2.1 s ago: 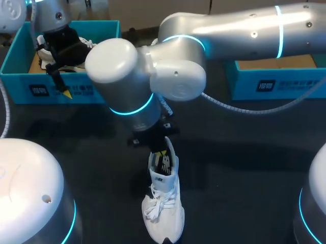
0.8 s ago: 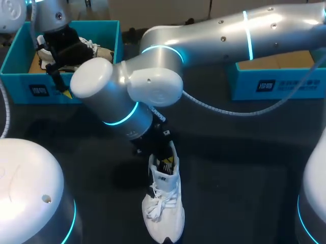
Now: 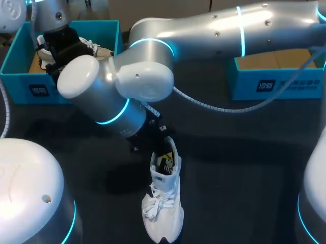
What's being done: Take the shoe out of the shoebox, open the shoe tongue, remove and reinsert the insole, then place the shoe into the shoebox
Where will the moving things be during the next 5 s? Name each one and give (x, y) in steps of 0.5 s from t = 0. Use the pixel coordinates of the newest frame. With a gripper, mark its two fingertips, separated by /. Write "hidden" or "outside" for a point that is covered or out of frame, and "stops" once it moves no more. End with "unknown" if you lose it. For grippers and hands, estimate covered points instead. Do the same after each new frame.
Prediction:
robot's right gripper: (170, 156)/(170, 156) (172, 163)/(172, 163) (167, 160)/(167, 160) (170, 155)/(170, 155) (169, 162)/(169, 162) (167, 157)/(167, 157) (169, 156)/(169, 156) (166, 164)/(166, 164) (162, 164)/(162, 164) (161, 164)/(161, 164) (157, 166)/(168, 166)

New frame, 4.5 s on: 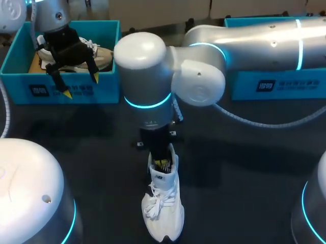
robot's right gripper: (161, 164)/(161, 164) (157, 166)/(168, 166) (151, 171)/(169, 170) (143, 175)/(173, 173) (140, 178)/(171, 176) (143, 187)/(174, 183) (146, 190)/(178, 186) (136, 205)/(170, 199) (153, 205)/(165, 201) (163, 191)/(173, 188) (164, 171)/(173, 170)

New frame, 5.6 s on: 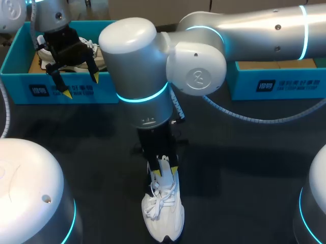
robot's right gripper: (162, 175)/(171, 173) (161, 186)/(170, 185) (165, 177)/(174, 177) (162, 172)/(171, 171) (162, 170)/(170, 169) (161, 149)/(171, 145) (163, 154)/(181, 133) (169, 152)/(174, 128) (169, 151)/(166, 128) (165, 151)/(163, 128) (165, 152)/(164, 129)

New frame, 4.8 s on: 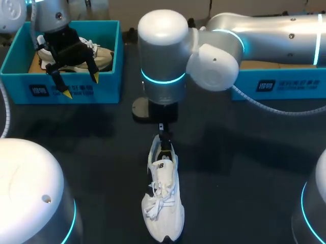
white sneaker: (164, 194) (164, 194) (168, 192) (173, 190) (192, 166) (205, 154) (228, 135) (272, 96) (283, 76) (292, 66) (320, 39)
robot's right gripper: (166, 150)/(165, 128) (164, 154)/(164, 133) (165, 153)/(165, 140) (166, 148)/(166, 145) (182, 126)/(181, 122) (194, 106)/(194, 102) (209, 93)/(208, 89) (247, 57)/(245, 53) (258, 42)/(256, 38) (271, 31)/(269, 27) (298, 13)/(296, 10)

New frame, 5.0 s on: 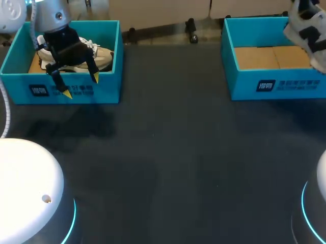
white sneaker: (320, 39) (324, 34) (322, 35) (316, 31) (309, 27) (300, 27) (292, 17) (285, 31) (283, 37) (287, 42) (285, 46)
robot's right gripper: (298, 13)/(296, 10) (309, 10)/(307, 7) (319, 14)/(318, 11) outside outside outside outside outside (324, 40)/outside outside (325, 48)/outside

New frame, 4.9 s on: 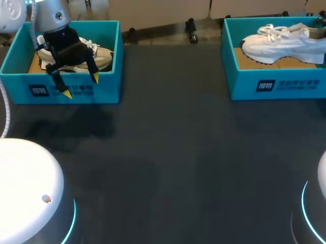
white sneaker: (286, 45) (283, 48) (283, 51) (284, 53) (284, 56) (284, 59) (284, 62) (284, 65) (283, 68) stops
robot's right gripper: outside (323, 51)/outside outside outside (325, 57)/outside (325, 61)/outside (324, 67)/outside (322, 70)/outside (320, 72)/(324, 72) (321, 75)/(325, 75) (321, 74)/(325, 74)

